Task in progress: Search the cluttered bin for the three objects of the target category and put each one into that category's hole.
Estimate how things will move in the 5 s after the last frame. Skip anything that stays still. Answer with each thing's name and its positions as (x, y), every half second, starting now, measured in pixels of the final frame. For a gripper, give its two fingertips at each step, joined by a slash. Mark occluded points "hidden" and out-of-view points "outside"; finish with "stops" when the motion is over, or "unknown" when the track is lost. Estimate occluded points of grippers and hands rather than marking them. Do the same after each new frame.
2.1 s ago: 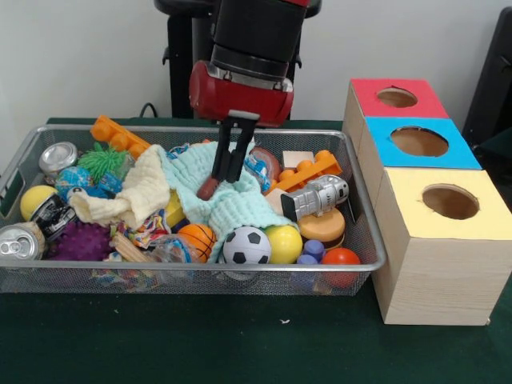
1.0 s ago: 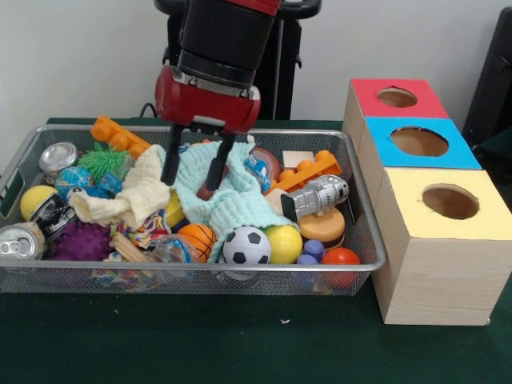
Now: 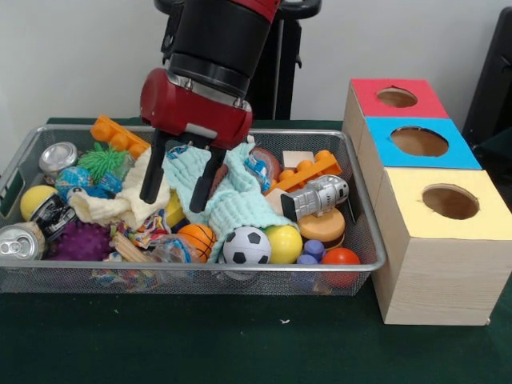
gripper: (185, 206)/(151, 199) (185, 227)/(152, 222) (165, 240)/(132, 237) (119, 237)/(84, 232) (129, 242)/(94, 239) (145, 245)/(110, 243) (158, 244)/(124, 243) (182, 235)/(148, 235) (198, 230)/(166, 231) (212, 231)/(181, 233) (210, 229)/(180, 231)

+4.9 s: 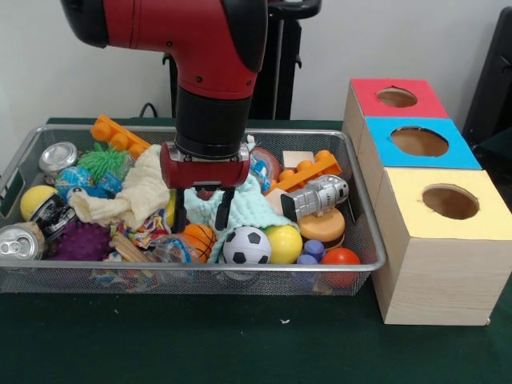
crumpled colorful dotted paper: (147, 227) (147, 227) (147, 228) (147, 229) (148, 232) (148, 235) (148, 238) (151, 225) (174, 200) (213, 185) (247, 172)
gripper: (212, 231)/(182, 233) (204, 223)/(175, 226) (193, 223)/(164, 225) (178, 223)/(150, 226) (169, 229)/(143, 232) (166, 233)/(141, 236) (157, 242)/(157, 242) (159, 232)/(159, 232) (183, 200)/(183, 200) (219, 185)/(219, 185) (246, 174)/(246, 174)

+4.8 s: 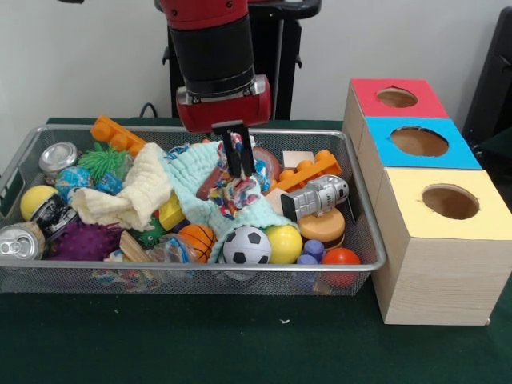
crumpled colorful dotted paper: (233, 179) (262, 165) (310, 146) (368, 125) (396, 118) (416, 129) (441, 135) (460, 129) (464, 124) (464, 126) (460, 132)
gripper: (235, 178)/(235, 178) (265, 166)/(265, 166) (317, 144)/(317, 144) (377, 117)/(377, 117) (409, 107)/(409, 107) (430, 123)/(430, 123) (456, 134)/(456, 134) (476, 124)/(476, 124) (481, 115)/(481, 115) (481, 117)/(481, 117) (477, 121)/(477, 121)

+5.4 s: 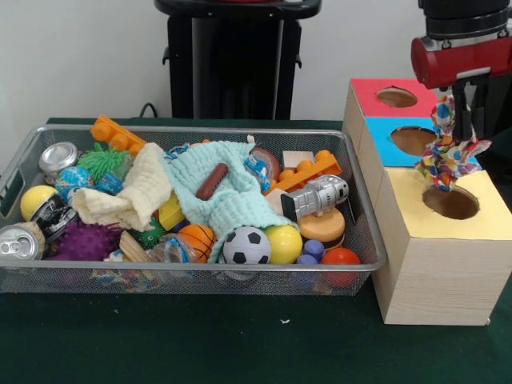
crumpled colorful dotted paper: (450, 148) (447, 150) (458, 152) (470, 152) (472, 154) (467, 164) (459, 177) (458, 182) (474, 194) stops
gripper: (467, 136)/(467, 136) (462, 142)/(462, 142) (473, 141)/(473, 141) (488, 139)/(488, 139) (493, 139)/(493, 139) (483, 151)/(483, 151) (477, 163)/(477, 163) (480, 170)/(471, 172) (493, 168)/(456, 175) (489, 169)/(452, 175) (471, 152)/(435, 158)

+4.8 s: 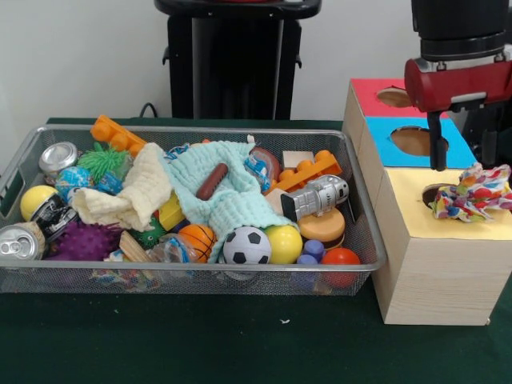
gripper: (479, 164)/(442, 170) (468, 136)/(433, 142) (472, 126)/(450, 130) (466, 127)/(466, 127) (472, 130)/(472, 130) (483, 137)/(483, 137) (481, 142)/(481, 142) (468, 154)/(468, 154) (458, 165)/(458, 165) (459, 168)/(459, 168) (470, 167)/(470, 167)

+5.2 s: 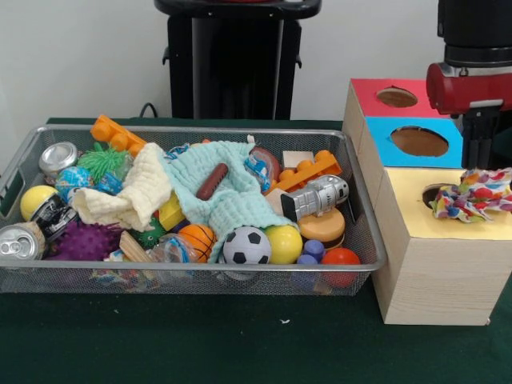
gripper: (471, 167)/(471, 167) (452, 172)/(452, 172) (451, 174)/(451, 174) (446, 174)/(446, 174) (446, 176)/(446, 176) (462, 172)/(462, 172) (469, 159)/(469, 159) (469, 160)/(469, 160) (470, 163)/(470, 163) (474, 163)/(474, 163) (474, 163)/(474, 163)

